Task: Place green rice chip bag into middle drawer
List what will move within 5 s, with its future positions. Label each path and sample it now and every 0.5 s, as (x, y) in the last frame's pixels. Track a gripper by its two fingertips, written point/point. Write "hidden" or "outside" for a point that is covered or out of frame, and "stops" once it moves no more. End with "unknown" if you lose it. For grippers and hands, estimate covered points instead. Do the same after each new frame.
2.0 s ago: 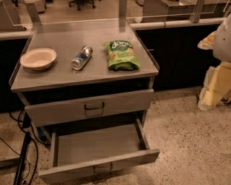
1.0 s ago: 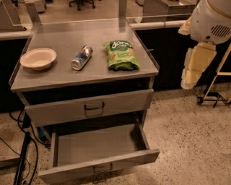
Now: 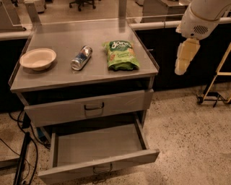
robot gripper with yellow fingers: (179, 73)/(177, 31) (178, 71)/(176, 30) (173, 66)/(172, 25) (166, 61)/(164, 21) (159, 56)/(157, 18) (149, 58)/(144, 22) (139, 59)/(131, 26) (137, 60)/(131, 28) (136, 63)/(134, 31) (135, 63)/(133, 33) (132, 62)/(130, 32)

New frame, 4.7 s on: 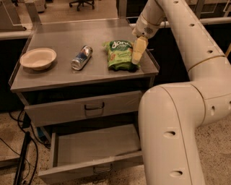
green rice chip bag: (122, 55) (122, 55) (122, 55) (122, 55) (122, 56) (121, 56) (121, 55) (120, 51) (120, 47) (120, 45) (120, 48)
robot gripper with yellow fingers: (135, 63)/(133, 33) (131, 62)/(129, 32) (127, 61)/(125, 31) (123, 62)/(122, 33) (121, 68)/(120, 41) (120, 68)/(119, 44) (120, 65)/(119, 48) (120, 60)/(118, 50) (120, 57)/(118, 47) (120, 56)/(118, 47) (120, 59)/(118, 50)

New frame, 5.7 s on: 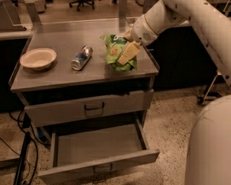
green rice chip bag: (120, 52) (115, 52) (112, 61) (110, 74) (109, 86) (109, 98) (106, 110) (107, 119) (108, 126) (107, 131) (109, 135)
robot gripper with yellow fingers: (119, 64)/(118, 54) (112, 66)/(111, 55) (108, 76)/(107, 65) (106, 89)/(105, 78) (105, 101)/(104, 90) (105, 113)/(104, 103) (102, 124)/(101, 114) (103, 131)/(103, 122) (104, 137)/(103, 128) (104, 141)/(103, 133) (105, 145)/(104, 136)

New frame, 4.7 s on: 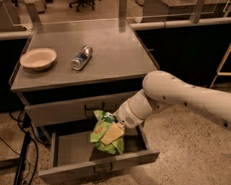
green rice chip bag: (107, 132) (109, 136) (111, 141) (110, 144) (110, 145) (110, 144) (110, 142) (111, 142) (113, 141) stops
robot gripper with yellow fingers: (104, 142)/(102, 134) (105, 146)/(104, 138) (107, 149)/(106, 141) (106, 151)/(105, 143) (106, 151)/(105, 144) (106, 150)/(105, 143) (106, 146)/(105, 139) (107, 146)/(105, 139) (108, 143)/(107, 137) (108, 143)/(107, 137) (108, 141)/(107, 135)

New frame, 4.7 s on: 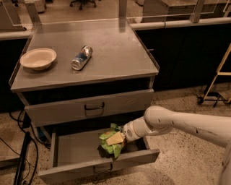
green rice chip bag: (113, 141) (114, 138) (111, 138) (107, 138) (101, 138) (104, 143) (105, 144) (105, 143) (104, 141) stops
robot gripper with yellow fingers: (108, 143)/(107, 137) (108, 140)/(107, 134) (106, 139)/(105, 133) (101, 140)/(100, 134) (96, 139)/(95, 133) (97, 144)/(97, 138) (99, 145)/(98, 139) (98, 144)/(98, 138) (98, 143)/(97, 137) stops

